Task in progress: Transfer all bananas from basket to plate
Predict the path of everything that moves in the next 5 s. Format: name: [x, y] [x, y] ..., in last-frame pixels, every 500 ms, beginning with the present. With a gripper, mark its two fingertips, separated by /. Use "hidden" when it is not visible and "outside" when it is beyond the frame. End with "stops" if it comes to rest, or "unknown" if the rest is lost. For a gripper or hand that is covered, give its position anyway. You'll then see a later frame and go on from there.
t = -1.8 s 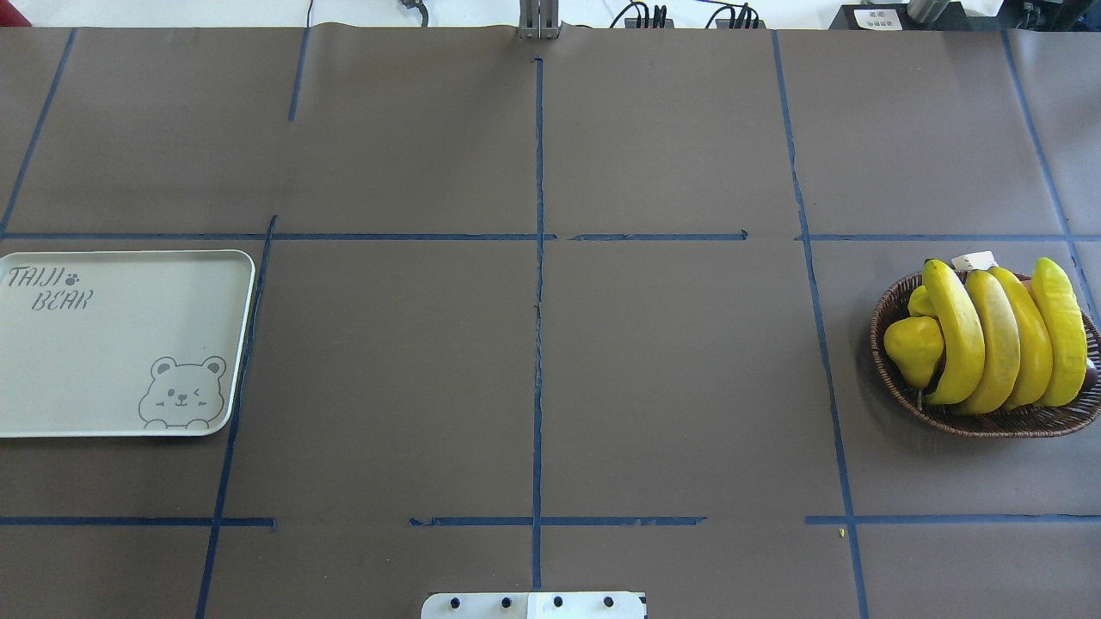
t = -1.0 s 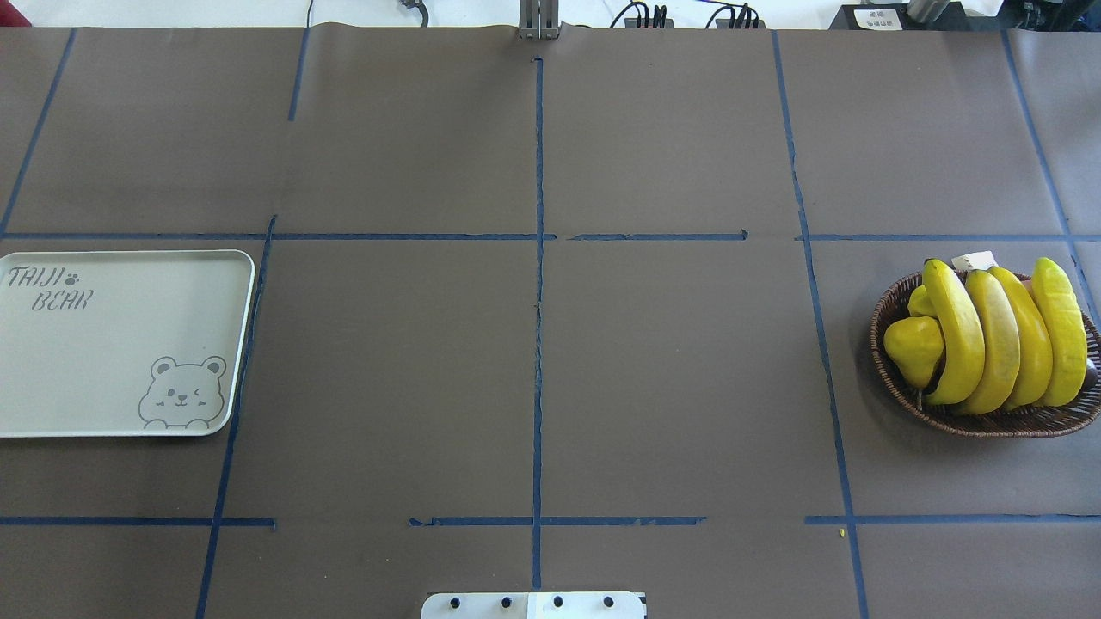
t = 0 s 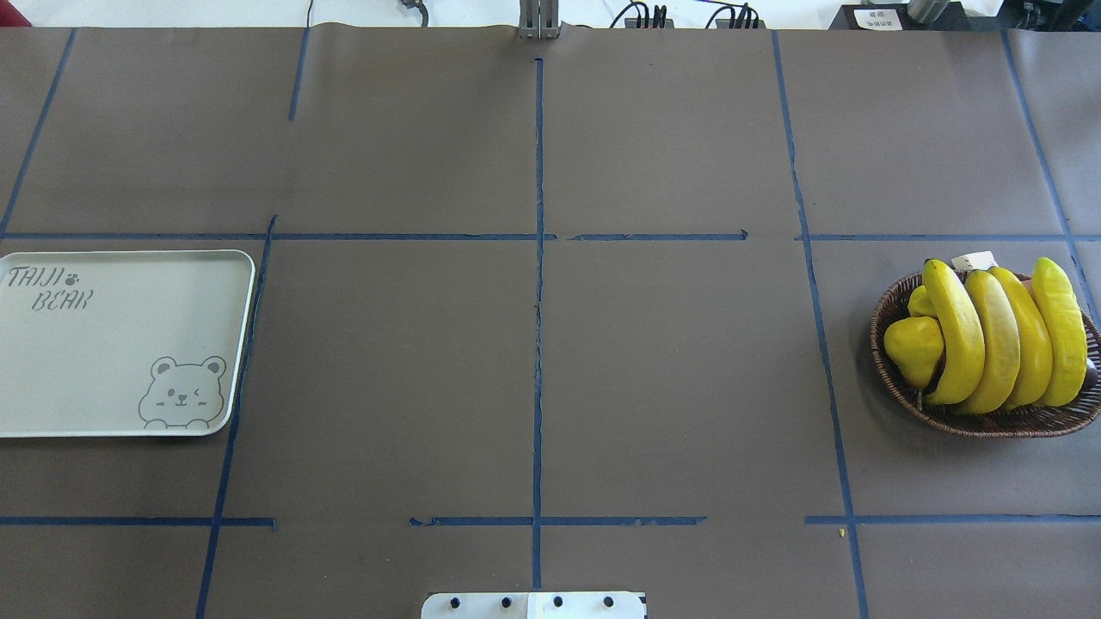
robot's right gripper: outside outside outside outside outside outside [1083, 320]/outside [1067, 342]/outside [1060, 350]/outside [1056, 358]/outside [1055, 359]/outside

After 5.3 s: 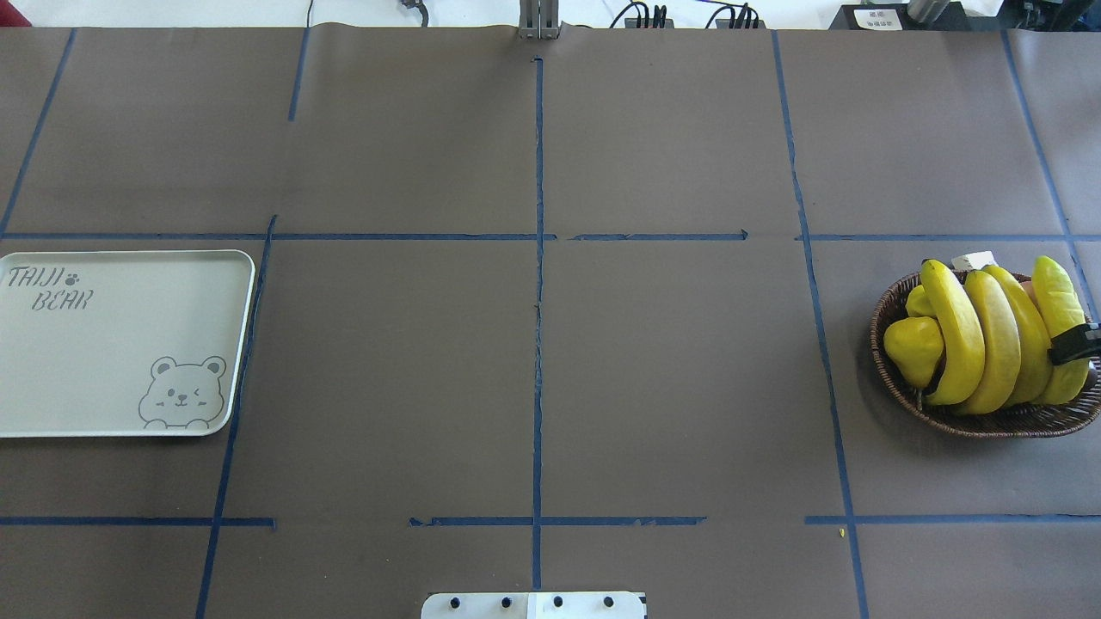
bright yellow banana: [1063, 328] [1071, 325] [1096, 309] hidden hidden [695, 213] [617, 233] [548, 243] [540, 253] [538, 254] [529, 252]
robot's left gripper: outside outside outside outside outside [171, 155]/[225, 142] [357, 175]/[409, 137] [485, 236]/[539, 193] [518, 244]/[571, 203] [535, 237]/[561, 218] [532, 231]/[552, 216]
robot's right gripper: [1054, 357]/outside [1064, 352]/[1091, 349] outside outside [947, 152]/[973, 154] [723, 221]/[749, 221] [592, 270]/[618, 269] [537, 272]/[564, 272] [526, 283]/[554, 282] [525, 285]/[553, 285] [508, 283]/[573, 286]

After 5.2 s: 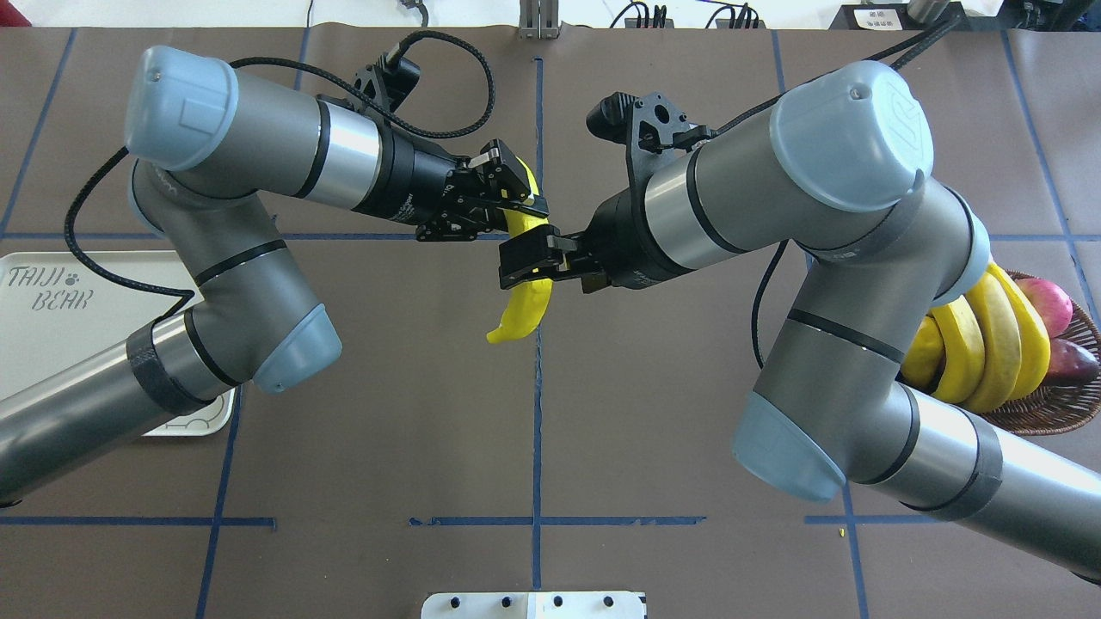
bright yellow banana: [526, 251] [334, 266] [141, 282] [76, 301] [50, 322] [30, 337] stops
robot's left gripper: [519, 223]/[538, 208] [344, 178]/[364, 165] [127, 239]/[148, 230] [31, 286]/[55, 279] [6, 300]/[33, 292] outside/[41, 281] [35, 247]/[109, 231] [142, 253]/[212, 232] [183, 268]/[252, 243] stops
robot's right gripper: [506, 279]/[581, 283] [552, 271]/[625, 279] [593, 254]/[666, 266] [632, 249]/[706, 264] [655, 248]/[728, 264] [709, 264]/[780, 280] [845, 317]/[919, 320] [914, 331]/[989, 321] [1010, 345]/[1085, 335] [1007, 345]/[1063, 338] [1002, 348]/[1056, 342]

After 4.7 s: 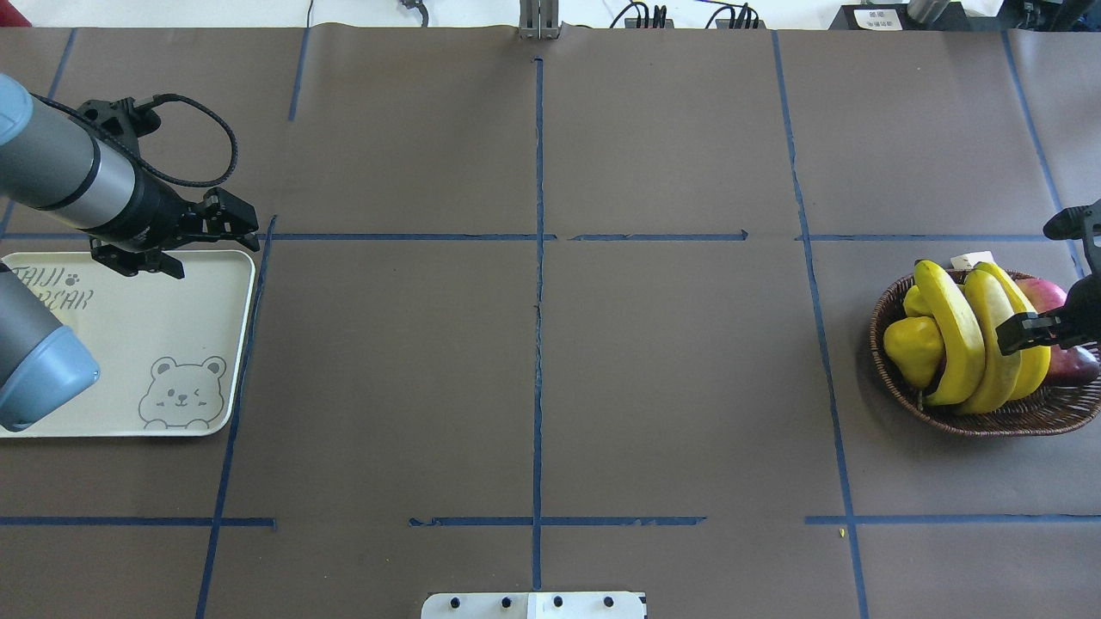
thick dull yellow banana: [994, 342] [994, 342] [996, 342] [998, 342] [998, 343] [999, 342] [1075, 291] [1028, 224] [795, 230] [653, 289] [571, 325]
robot's left gripper: [184, 269]/[253, 245] [184, 269]/[253, 245] [184, 268]/[253, 244] [183, 269]/[253, 244] [180, 270]/[249, 245] [178, 270]/[248, 245] [179, 269]/[249, 244] [209, 254]/[278, 229] [304, 223]/[364, 196] [411, 232]/[463, 191] [490, 250]/[546, 208]
robot's right gripper: [1004, 347]/[1059, 341] [996, 346]/[1049, 340] [992, 351]/[1041, 345] [994, 354]/[1040, 349] [993, 357]/[1029, 353] [998, 353]/[1030, 350] [1072, 304]/outside [1026, 232]/[1061, 230] [794, 234]/[828, 236] [626, 319]/[662, 318] [562, 343]/[598, 340]

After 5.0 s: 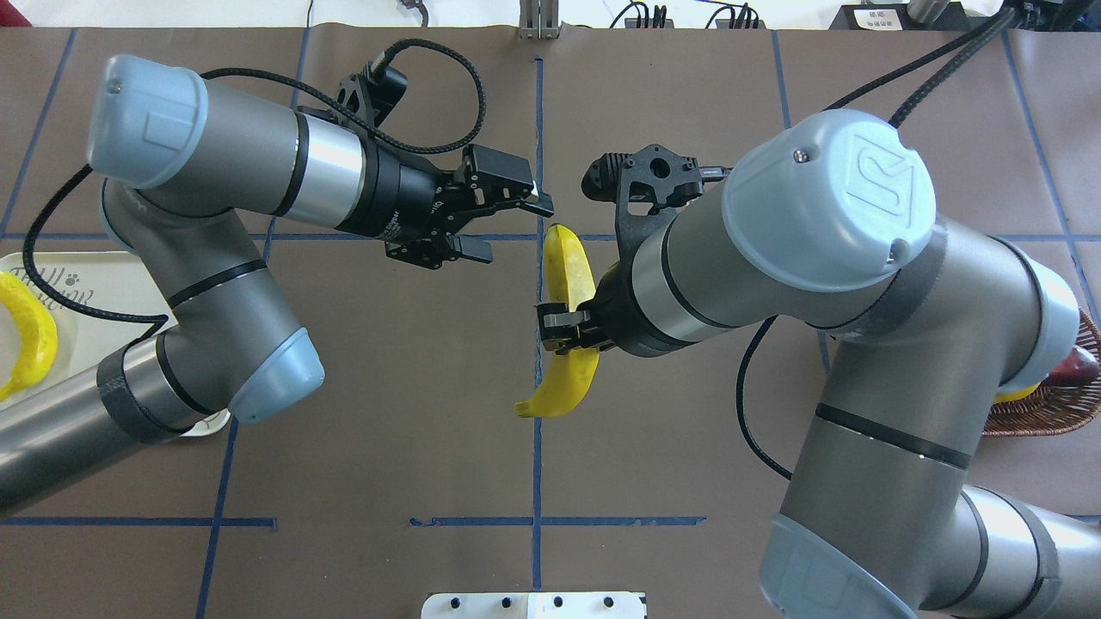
thick dull yellow banana: [569, 325] [556, 322] [553, 320] [496, 300] [331, 280] [164, 297] [62, 338] [64, 341] [65, 345] [65, 346] hidden
robot's left gripper: [492, 252]/[548, 210] [530, 297]/[587, 261] [553, 291]/[574, 279] [511, 262]/[531, 248] [339, 230]/[359, 220] [143, 274]/[166, 269] [56, 311]/[82, 306] [37, 312]/[90, 302] [71, 288]/[143, 273] [195, 261]/[265, 238] [266, 271]/[334, 245]
robot's right gripper: [561, 343]/[598, 340] [547, 340]/[583, 338] [547, 340]/[585, 337] [539, 331]/[627, 326] [640, 293]/[727, 295] [705, 268]/[791, 277] [734, 276]/[820, 285] [766, 287]/[851, 297] [847, 324]/[933, 325] [928, 347]/[1010, 331] [943, 359]/[1014, 342]

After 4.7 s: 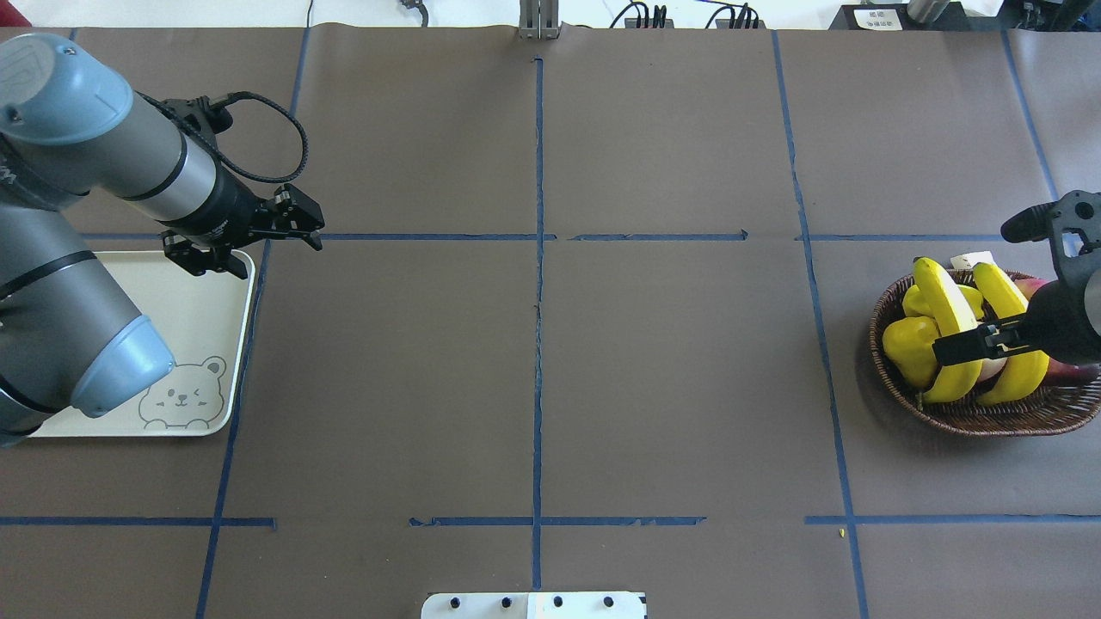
long yellow banana: [955, 330] [955, 330] [955, 330] [954, 330] [944, 328] [856, 309] [767, 290] [679, 273] [619, 297] [589, 309] [584, 307]
robot's left gripper: [245, 270]/[313, 244] [278, 272]/[346, 247] [289, 271]/[356, 246] [290, 271]/[357, 246] [292, 270]/[360, 245] [298, 267]/[366, 242] [374, 253]/[432, 224] [456, 242]/[505, 204] [541, 260]/[594, 221] [570, 261]/[621, 224] [589, 253]/[608, 240]
robot's right gripper: [939, 352]/[1015, 335] [948, 362]/[1018, 347] [952, 366]/[1022, 354] [945, 365]/[1008, 354] [950, 362]/[975, 358] [976, 315]/[1000, 315] [847, 284]/[869, 283] [671, 313]/[696, 313] [604, 339]/[630, 339] [578, 349]/[605, 349] [577, 347]/[605, 347]

